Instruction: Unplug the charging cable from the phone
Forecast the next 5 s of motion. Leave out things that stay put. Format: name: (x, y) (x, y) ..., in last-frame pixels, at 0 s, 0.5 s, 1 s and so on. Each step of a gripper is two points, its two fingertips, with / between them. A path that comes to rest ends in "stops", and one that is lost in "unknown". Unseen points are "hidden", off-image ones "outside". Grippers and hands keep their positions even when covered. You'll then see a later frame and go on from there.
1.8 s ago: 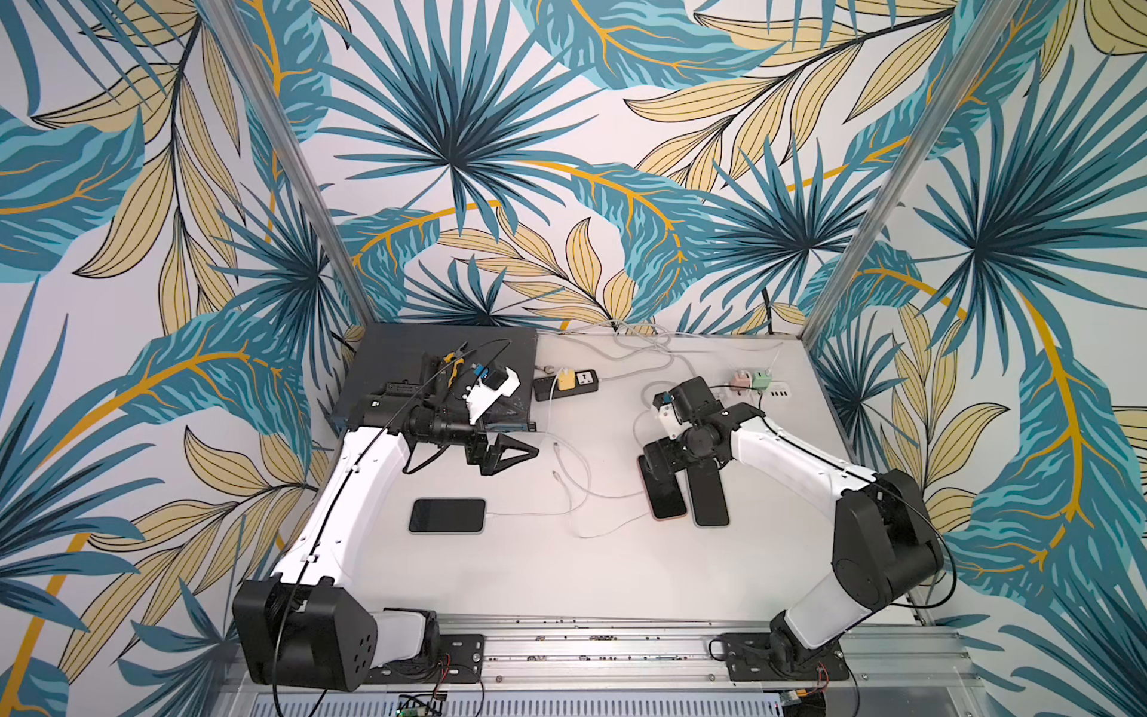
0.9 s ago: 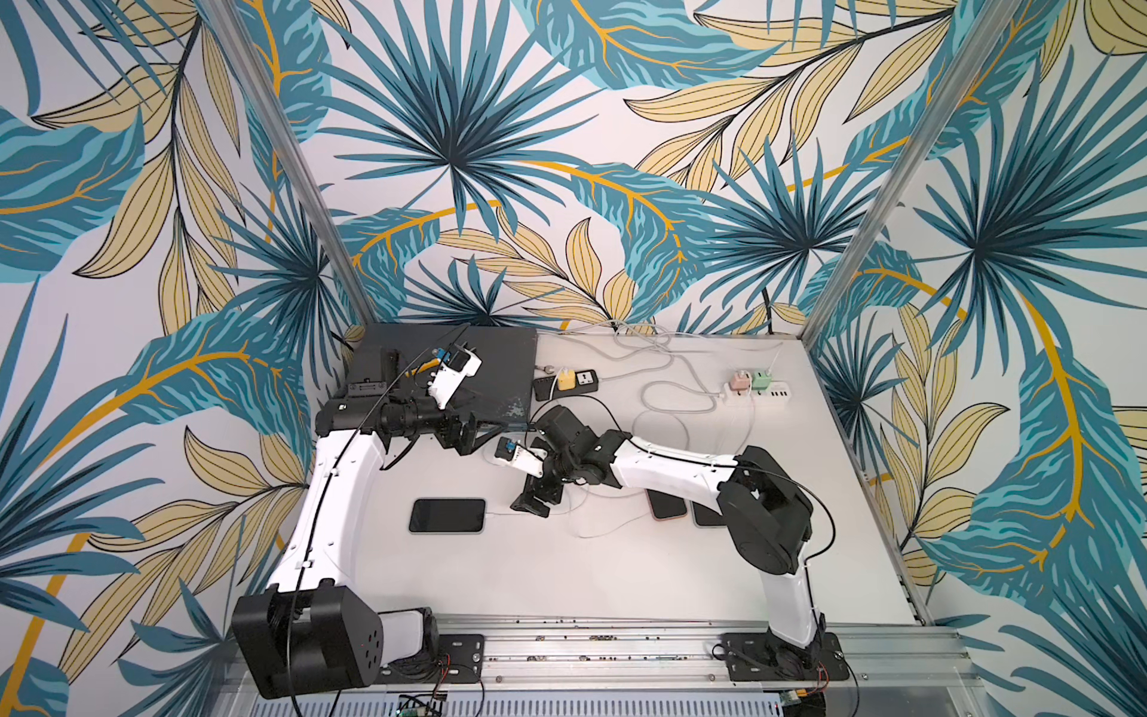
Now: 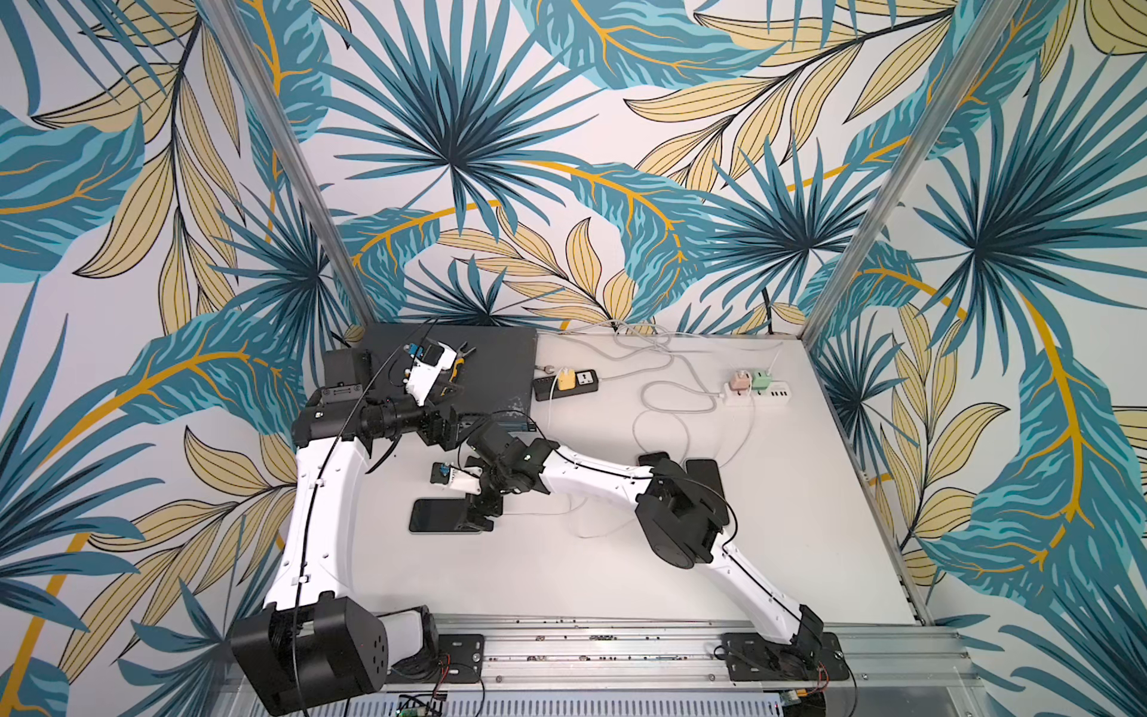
black smartphone: (448, 514) (448, 514) (448, 514) (458, 511) (479, 490) (509, 453) (535, 422) (539, 421) (534, 425) (525, 428) (516, 429)
robot's left gripper: (462, 390)/(489, 415) (462, 390)/(489, 415) (462, 390)/(489, 415) (462, 390)/(489, 415) (462, 389)/(489, 415) (463, 385)/(489, 408) (468, 379)/(491, 395) (500, 389)/(514, 408) (510, 398)/(515, 427) stops
robot's right gripper: (456, 528)/(460, 485) (453, 540)/(457, 497) (456, 535)/(460, 497) (460, 531)/(467, 498) (486, 505)/(500, 478) (512, 475)/(528, 458) (537, 438)/(550, 425) (545, 442)/(551, 424) (541, 449)/(543, 427) (533, 453)/(534, 430) (526, 452)/(527, 428)

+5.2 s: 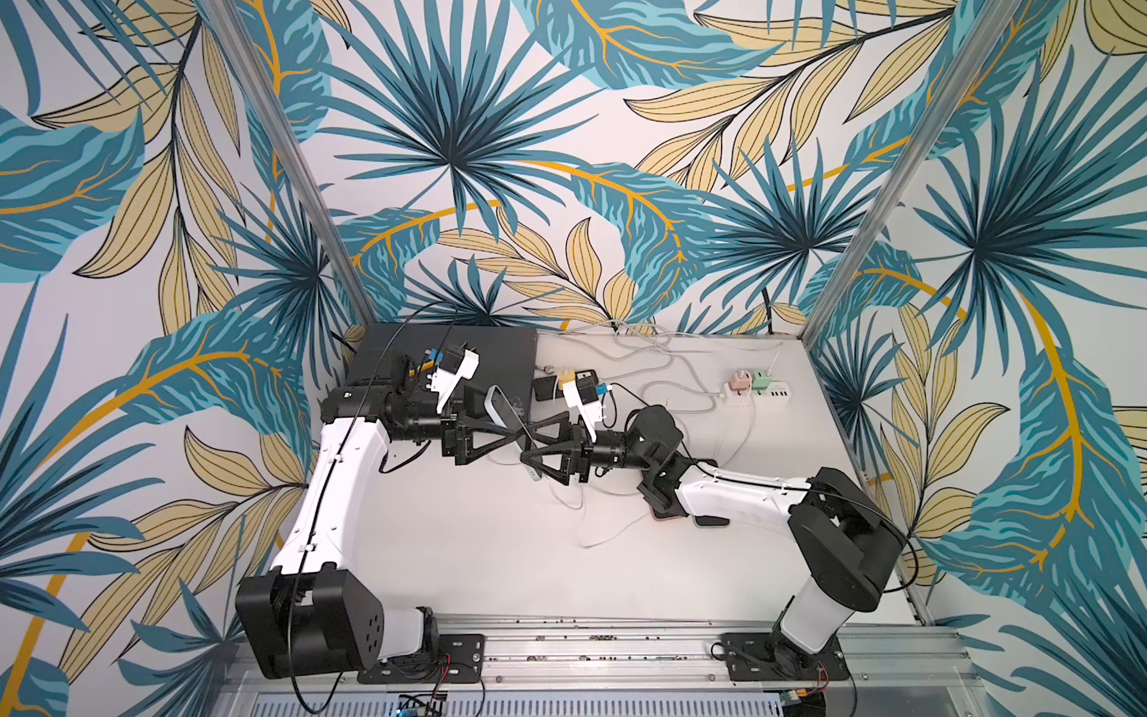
robot's right gripper: (522, 455)/(523, 431) (519, 457)/(521, 433) (519, 463)/(522, 432) (528, 483)/(535, 446) (533, 489)/(538, 463) (535, 488)/(536, 480) (535, 489)/(535, 485) (540, 492)/(541, 488) (541, 468)/(546, 464) (536, 468)/(554, 443) (535, 484)/(540, 446)

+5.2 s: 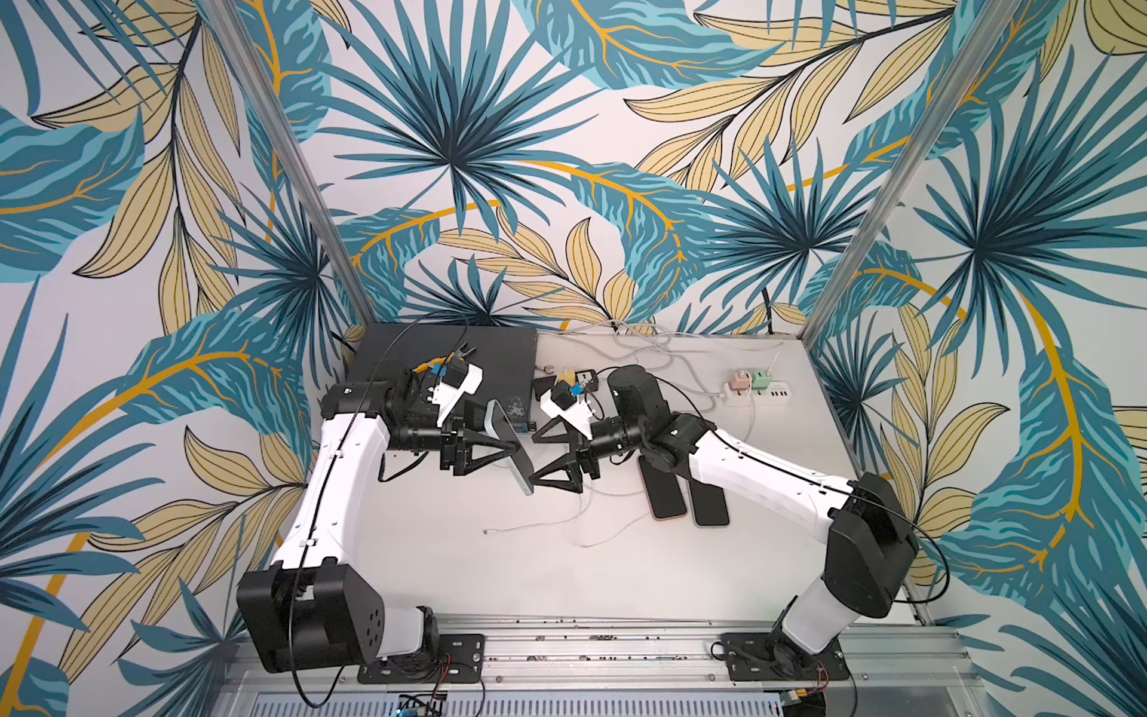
black smartphone: (509, 446) (509, 446) (509, 446) (513, 450) (522, 460) (524, 476) (526, 502) (531, 517) stops
robot's left gripper: (512, 419)/(514, 448) (512, 419)/(514, 448) (512, 419)/(514, 448) (510, 414)/(513, 450) (487, 402)/(497, 437) (480, 395)/(496, 429) (468, 387)/(492, 414) (457, 381)/(487, 404) (445, 378)/(481, 395) (440, 380)/(477, 394) (440, 420)/(479, 429)
robot's right gripper: (530, 480)/(533, 441) (514, 488)/(517, 449) (514, 485)/(516, 455) (517, 488)/(519, 459) (524, 493)/(539, 471) (518, 507)/(545, 489) (523, 529)/(551, 507) (534, 546)/(560, 521) (534, 547)/(560, 521) (527, 540)/(561, 510) (619, 425)/(660, 416)

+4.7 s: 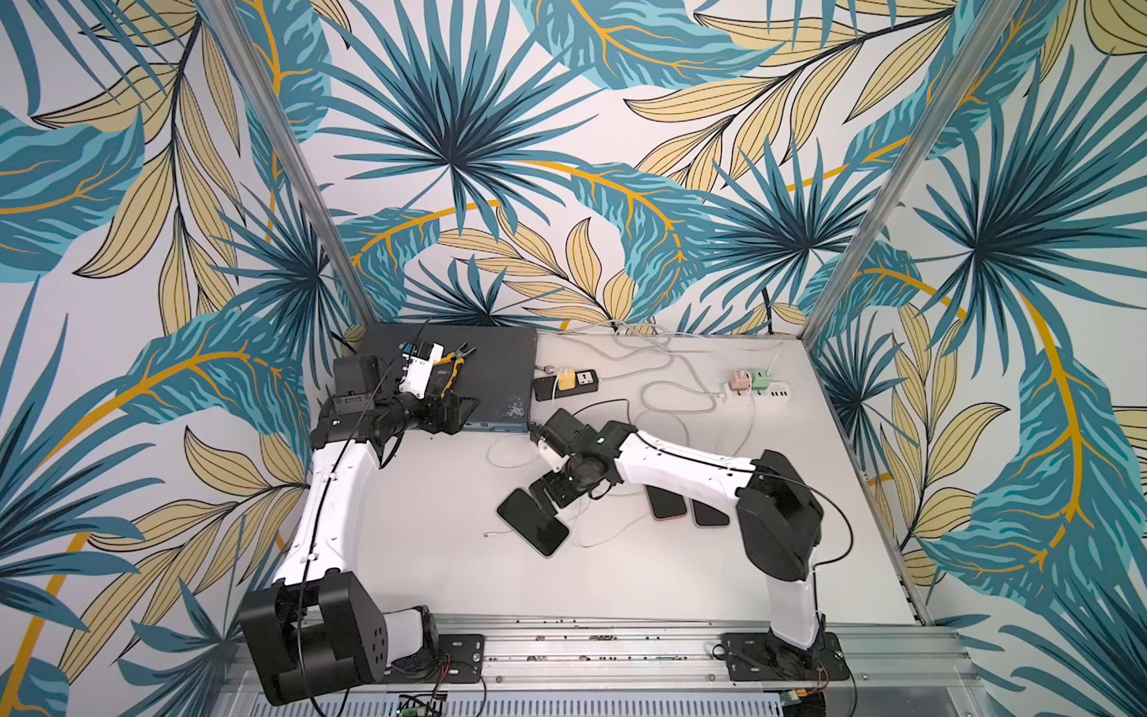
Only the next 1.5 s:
robot's left gripper: (440, 388)/(477, 400) (438, 430)/(479, 437) (438, 435)/(481, 440) (432, 427)/(477, 429)
robot's right gripper: (537, 505)/(573, 480) (663, 413)/(707, 409) (753, 429)/(801, 438) (744, 428)/(791, 432)

